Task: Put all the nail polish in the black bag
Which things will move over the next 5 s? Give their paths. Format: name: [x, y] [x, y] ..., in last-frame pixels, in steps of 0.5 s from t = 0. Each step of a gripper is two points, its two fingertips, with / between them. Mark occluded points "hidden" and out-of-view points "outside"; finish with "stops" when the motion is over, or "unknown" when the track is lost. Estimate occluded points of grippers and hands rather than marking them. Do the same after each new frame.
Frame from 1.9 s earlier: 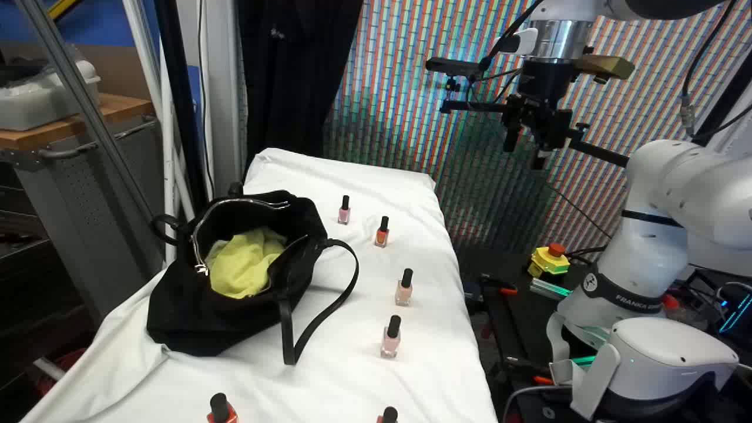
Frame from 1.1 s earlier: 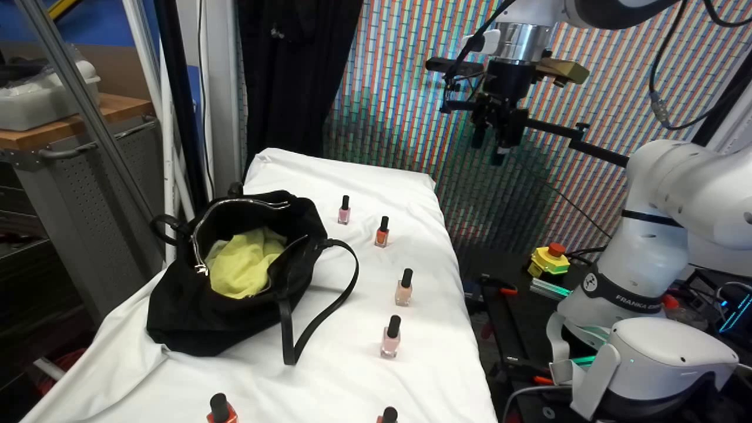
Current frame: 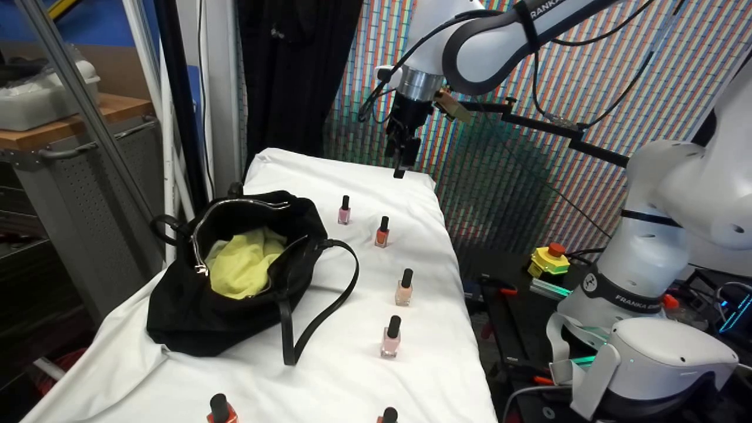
gripper: [388, 156]/[398, 176] [370, 170]/[377, 191] [358, 183]/[361, 202] [355, 192]/[353, 210] [355, 205]/[352, 223] [351, 208]/[347, 227] [346, 202]/[342, 220] [342, 198]/[337, 216] [342, 203]/[337, 222] [342, 203]/[337, 222] [346, 205]/[343, 224]

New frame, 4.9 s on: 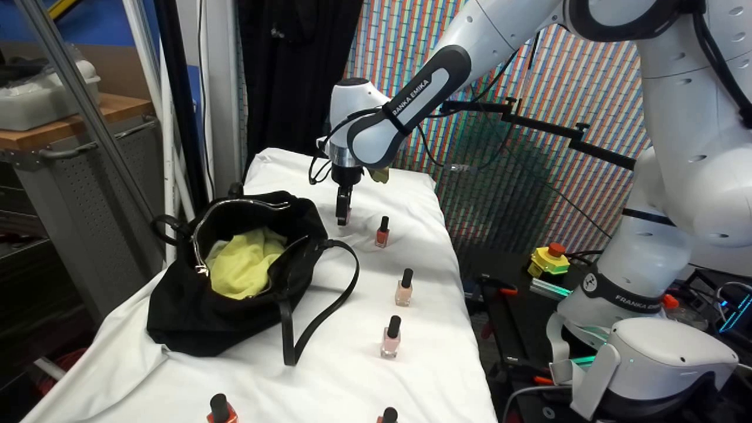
pink nail polish bottle: [344, 210] [344, 210] [344, 210] [349, 202] [353, 194] [353, 185] [339, 186] [313, 204] [279, 219] [259, 236] [241, 252]
gripper: [345, 204]/[342, 224] [346, 205]/[343, 225] [345, 210]/[343, 224] [344, 214]/[343, 223] [350, 209]/[351, 218] [353, 187]/[357, 199] [337, 187]/[343, 203] [309, 209]/[318, 228] [270, 222]/[278, 241] [248, 230]/[254, 249] [233, 222]/[239, 249]

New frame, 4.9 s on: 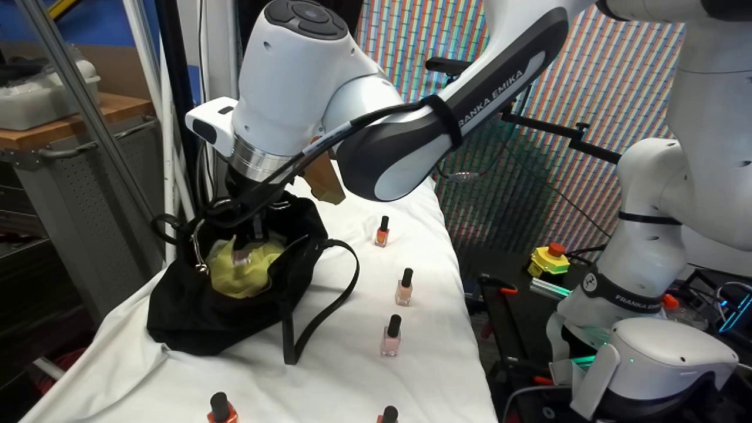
pink nail polish bottle: [241, 250] [244, 261] [247, 272] [250, 282] stops
gripper: [235, 224]/[240, 248] [239, 211]/[247, 255] [295, 204]/[308, 248] [377, 198]/[389, 242] [410, 185]/[412, 220] [410, 180]/[406, 208] [399, 198]/[395, 220] [396, 207]/[392, 228] [395, 216]/[390, 236] [388, 223]/[381, 243] [384, 227]/[376, 246]

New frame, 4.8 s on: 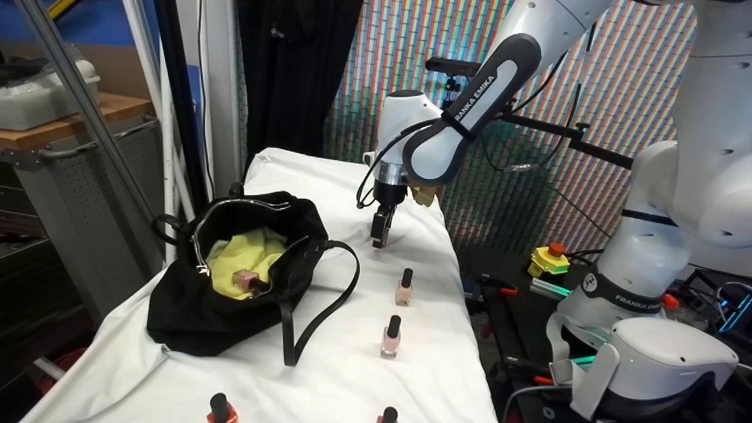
red-orange nail polish bottle: [382, 233] [381, 232] [381, 232] [381, 230] [384, 213] [365, 189] [330, 188] [288, 204] [256, 216] [244, 221] [254, 234]
gripper: [386, 227]/[378, 246] [384, 227]/[375, 245] [382, 234]/[377, 244] [382, 236]/[380, 245] [385, 221]/[387, 232] [361, 193]/[364, 207] [326, 191]/[329, 209] [286, 207]/[289, 226] [254, 220]/[256, 239] [238, 209]/[238, 231] [243, 191]/[240, 231]

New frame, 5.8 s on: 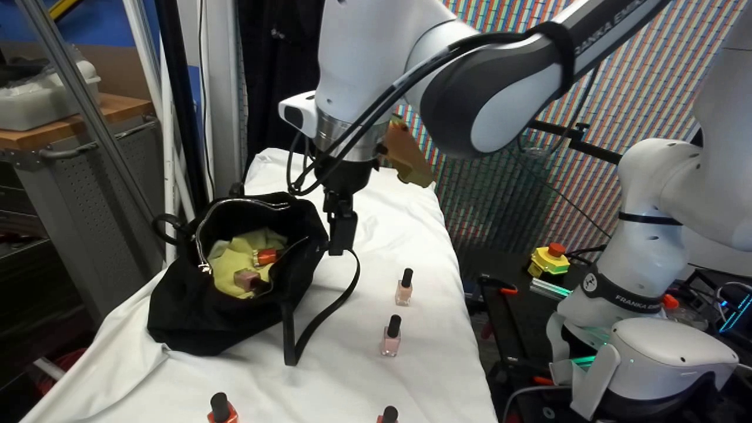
gripper: [327, 211]/[334, 251] [389, 228]/[401, 267] [406, 244]/[415, 282] [401, 250]/[406, 284] [399, 263]/[402, 296] [395, 271]/[398, 304] [391, 271]/[394, 303] [402, 278]/[410, 310] [397, 274]/[407, 307] [391, 258]/[401, 291] [403, 262]/[413, 296]

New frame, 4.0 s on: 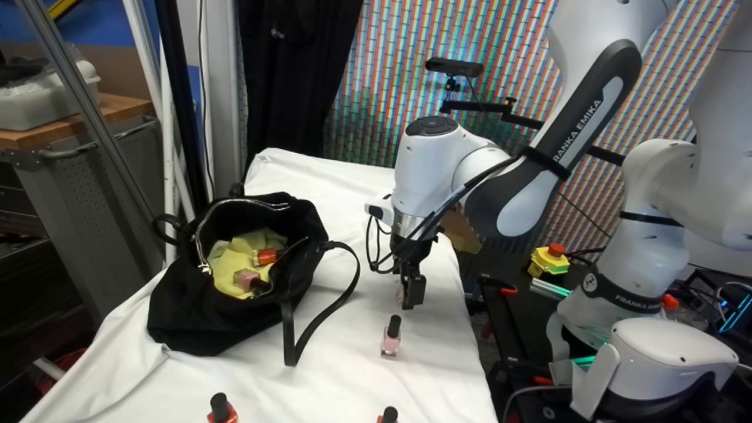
gripper: [397, 274]/[407, 307] [391, 258]/[401, 291] [403, 262]/[413, 296] [401, 271]/[413, 305] [403, 280]/[416, 314] [400, 278]/[414, 313] [395, 268]/[410, 303] [391, 266]/[406, 302] [388, 268]/[403, 302] [388, 269]/[401, 301] [391, 284]/[398, 299]

